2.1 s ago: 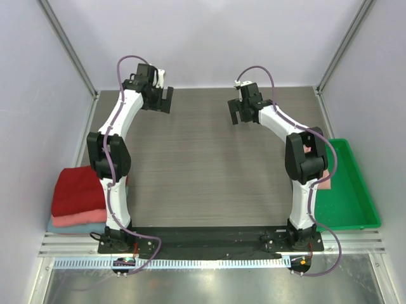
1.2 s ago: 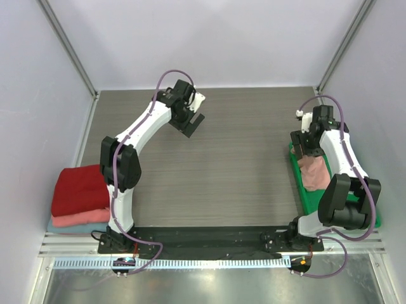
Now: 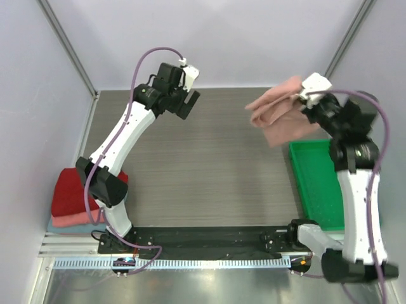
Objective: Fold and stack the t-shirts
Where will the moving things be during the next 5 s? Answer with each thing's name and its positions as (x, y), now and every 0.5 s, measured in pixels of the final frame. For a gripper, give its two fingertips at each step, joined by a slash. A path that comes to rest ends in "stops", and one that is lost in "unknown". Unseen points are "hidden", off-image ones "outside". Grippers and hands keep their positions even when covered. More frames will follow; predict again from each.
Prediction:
pink t-shirt with pixel-art print: (283, 113) (223, 141) (207, 146) (207, 146) (207, 145) (209, 142) (213, 135) (218, 136) (224, 143) (228, 148) (228, 148)
robot's left gripper: (166, 99)/(186, 111) (148, 97)/(171, 108) (128, 97)/(153, 105) (124, 100)/(148, 107) (123, 99)/(147, 107) (123, 99)/(147, 106) (124, 95)/(149, 103) (133, 88)/(155, 95) (177, 144)/(188, 154) (168, 142)/(181, 149) (139, 133)/(154, 137)
robot's right gripper: (298, 95)/(299, 95) (222, 130)/(226, 117) (213, 150)/(217, 146) (199, 172)/(203, 168) (202, 164)/(206, 160) (206, 157)/(208, 155) (217, 125)/(217, 125) (234, 79)/(234, 79) (258, 127)/(263, 119) (229, 152)/(231, 143) (218, 163)/(219, 154)

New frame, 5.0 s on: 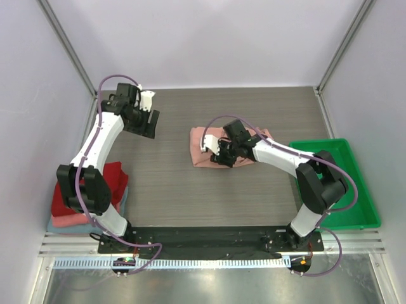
pink t-shirt with pixel-art print: (228, 148) (228, 148) (228, 148) (226, 146) (228, 146) (230, 146) (231, 146) (231, 146) (225, 147) (214, 151) (210, 152)
robot's left gripper: (139, 132)/(155, 137) (136, 135)/(151, 139) (134, 136)/(150, 139) (134, 135)/(150, 137) (137, 120)/(152, 123) (192, 143)/(202, 153) (204, 139)/(214, 148) (215, 144)/(218, 148) (201, 138)/(201, 138) (149, 154)/(151, 155) (163, 148)/(170, 157)
robot's right gripper: (219, 164)/(220, 154) (208, 162)/(209, 154) (210, 160)/(211, 154) (205, 135)/(205, 135) (226, 79)/(226, 79) (246, 89)/(246, 89) (250, 88)/(250, 88) (253, 88)/(253, 88) (258, 88)/(258, 88) (260, 93)/(260, 93) (259, 94)/(259, 94)

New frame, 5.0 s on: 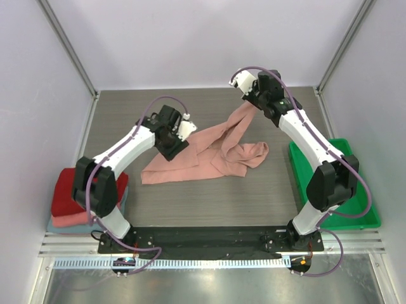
pink t-shirt with pixel-art print: (210, 153) (209, 153) (209, 153) (209, 153) (207, 152) (199, 150) stops
robot's left gripper: (165, 149)/(172, 159) (191, 151)/(197, 159) (199, 158)/(203, 163) (196, 161)/(198, 165) (183, 145)/(183, 145) (137, 125)/(137, 125) (127, 111)/(138, 117) (134, 116)/(143, 119) (133, 123)/(140, 123) (140, 125)/(147, 125) (144, 127)/(144, 127)
robot's right gripper: (258, 95)/(258, 95) (257, 98)/(257, 98) (257, 98)/(257, 98) (256, 98)/(256, 98) (257, 98)/(257, 98) (256, 97)/(256, 97) (256, 98)/(256, 98) (254, 99)/(254, 99) (252, 101)/(252, 101) (252, 104)/(252, 104) (252, 105)/(252, 105)

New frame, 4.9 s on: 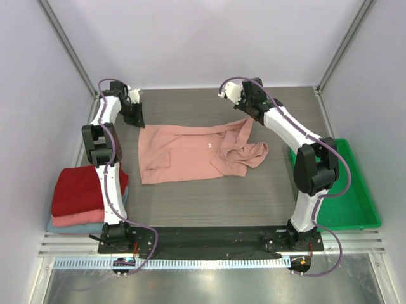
pink t-shirt with pixel-art print: (199, 151) (197, 137) (212, 93) (211, 90) (236, 107) (215, 154) (203, 170) (206, 163) (209, 157) stops
robot's left gripper: (143, 127)/(145, 126) (138, 108)/(138, 108) (114, 54)/(114, 54) (101, 52)/(101, 52) (71, 46)/(71, 46) (113, 84)/(113, 84) (139, 113)/(139, 113) (141, 106)/(141, 106) (143, 103)/(143, 103) (142, 100)/(142, 100) (140, 107)/(140, 107)
robot's right gripper: (252, 105)/(252, 105) (260, 77)/(260, 77) (278, 38)/(278, 38) (318, 12)/(318, 12) outside (288, 50)/(288, 50) (259, 90)/(259, 90) (258, 87)/(258, 87) (255, 84)/(255, 83) (261, 84)/(261, 84) (265, 96)/(265, 96)

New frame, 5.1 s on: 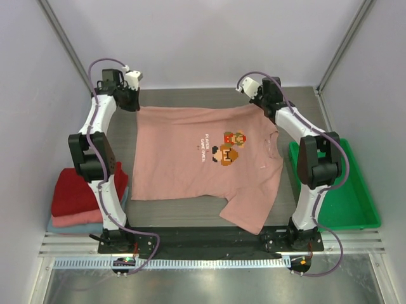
pink t-shirt with pixel-art print: (209, 158) (209, 161) (210, 165) (211, 169) stops
robot's left gripper: (140, 108)/(140, 108) (137, 117)/(137, 117) (135, 128)/(135, 128) (129, 146)/(136, 148) (145, 134)/(150, 136) (144, 135)/(149, 137) (143, 135)/(148, 136) (142, 132)/(147, 134) (145, 134)/(151, 136) (147, 139)/(152, 141) (147, 140)/(152, 142)
robot's right gripper: (267, 98)/(267, 98) (273, 108)/(273, 108) (271, 122)/(271, 122) (268, 144)/(273, 137) (250, 148)/(254, 143) (245, 142)/(249, 138) (245, 139)/(245, 139) (238, 151)/(240, 147) (247, 134)/(250, 131) (244, 137)/(247, 134) (243, 144)/(245, 141)

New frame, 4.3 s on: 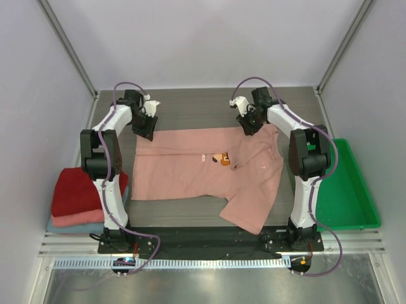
pink t-shirt with pixel-art print: (211, 169) (211, 169) (211, 169) (211, 169) (211, 169) (211, 169) (210, 167) (210, 158) (211, 144) stops
robot's left gripper: (148, 138)/(152, 140) (147, 140)/(152, 142) (146, 140)/(151, 142) (147, 140)/(152, 141) (146, 139)/(152, 141) (146, 131)/(152, 133) (145, 130)/(150, 132) (146, 116)/(150, 118) (143, 109)/(150, 112) (144, 119)/(148, 120) (143, 137)/(146, 138)
robot's right gripper: (245, 134)/(248, 131) (243, 142)/(245, 140) (244, 144)/(244, 144) (253, 150)/(253, 150) (262, 167)/(264, 164) (259, 147)/(262, 143) (267, 131)/(270, 129) (266, 122)/(269, 120) (265, 110)/(269, 108) (269, 107)/(274, 104) (268, 118)/(272, 115)

